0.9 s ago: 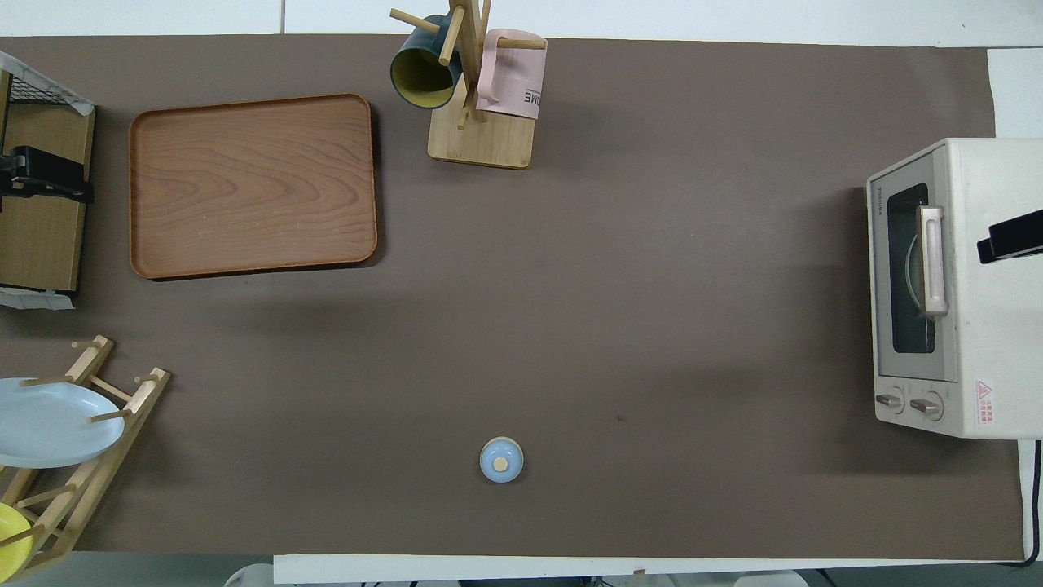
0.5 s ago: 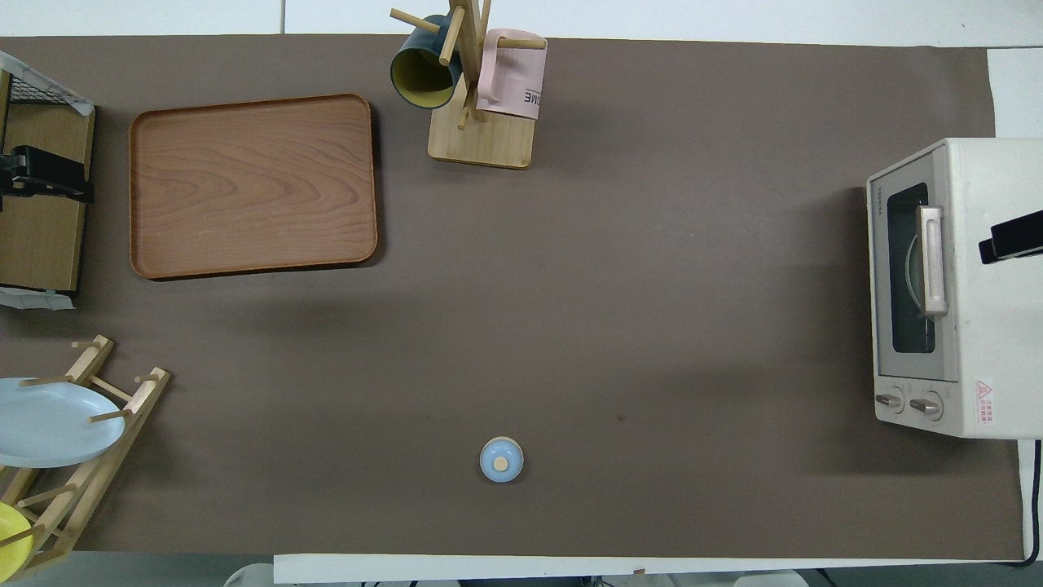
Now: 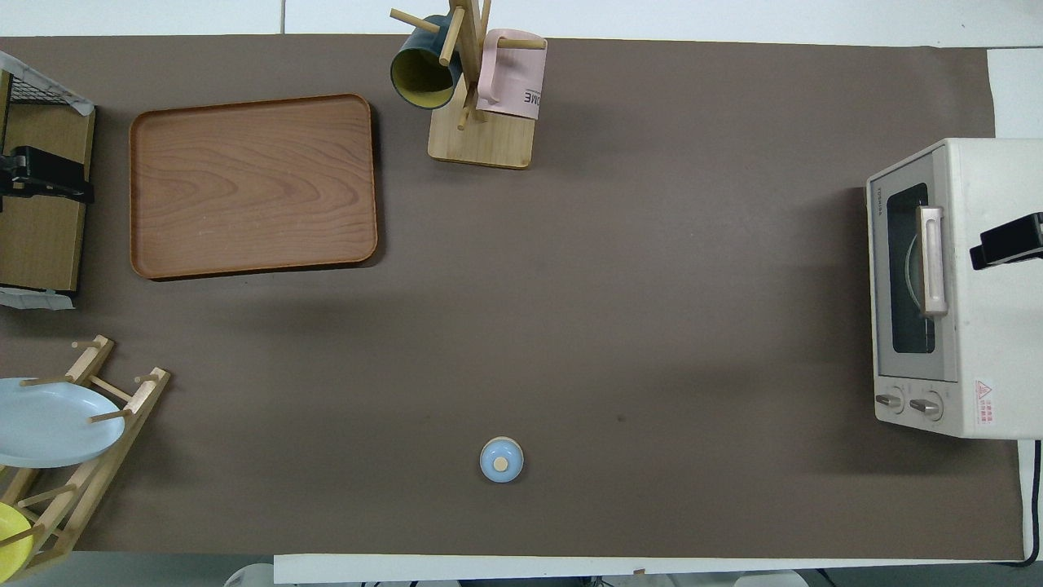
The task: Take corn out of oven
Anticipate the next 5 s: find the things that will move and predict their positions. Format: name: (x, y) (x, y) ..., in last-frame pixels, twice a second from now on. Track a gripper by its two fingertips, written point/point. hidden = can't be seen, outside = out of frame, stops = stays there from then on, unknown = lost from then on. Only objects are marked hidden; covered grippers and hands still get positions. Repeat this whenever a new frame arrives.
toaster oven door: (913, 264) (913, 264) (913, 264) (910, 264) (863, 268) (827, 275) stops
robot's right gripper: outside/(982, 258) (949, 263)/(940, 264) (937, 261)/(936, 261) (921, 261)/(920, 261) (825, 263)/(824, 263) (761, 265)/(760, 265) (732, 249)/(724, 248) (863, 266)/(826, 257) (851, 268)/(818, 263) (845, 276)/(823, 275) (822, 270)/(819, 270)

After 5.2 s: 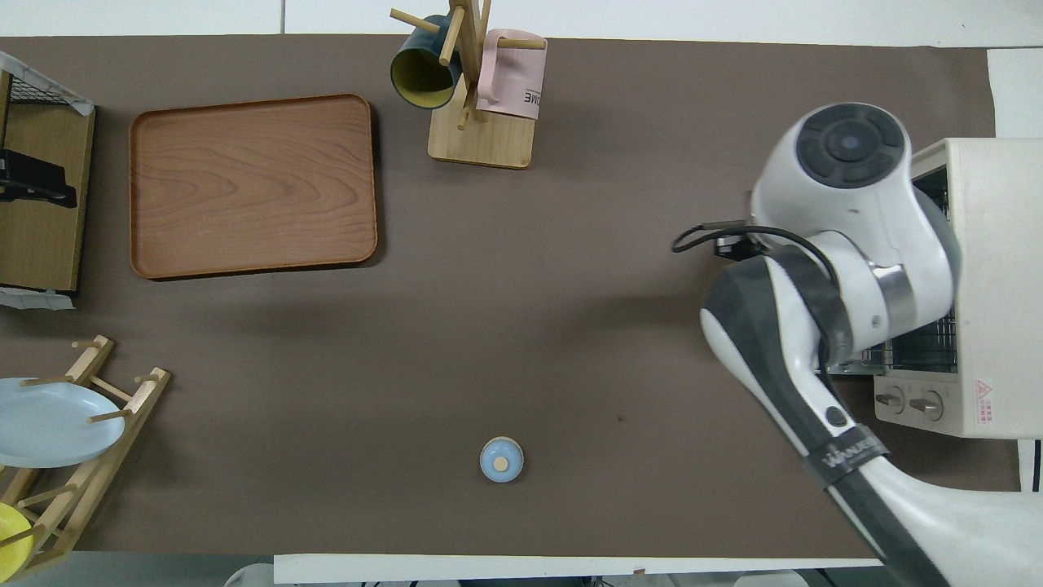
toaster oven door: (821, 277) (821, 277) (821, 277) (821, 277) (821, 277) (821, 277) (824, 276) (849, 270) (907, 264) stops
yellow corn cob: hidden hidden hidden (481, 279) (481, 279) (481, 279) (435, 260) (267, 187) (231, 159) (251, 161) (256, 161)
robot's left gripper: (59, 196)/outside (61, 220)/outside (135, 234)/(60, 244) (353, 251)/(290, 259) (445, 251)/(389, 259) (511, 277)/(456, 279) (474, 268)/(443, 271) (266, 190)/(235, 194) (248, 156)/(217, 161) (215, 139)/(152, 151) (34, 186)/outside
robot's right gripper: (753, 255)/(751, 255) (508, 253)/(506, 252) (448, 251)/(435, 244) (573, 195)/(547, 186) (758, 252)/(756, 252) (750, 259)/(750, 259) (756, 264)/(755, 264) (794, 253)/(794, 253) (944, 249)/(941, 249) (1016, 245)/(959, 244) outside/(958, 252)

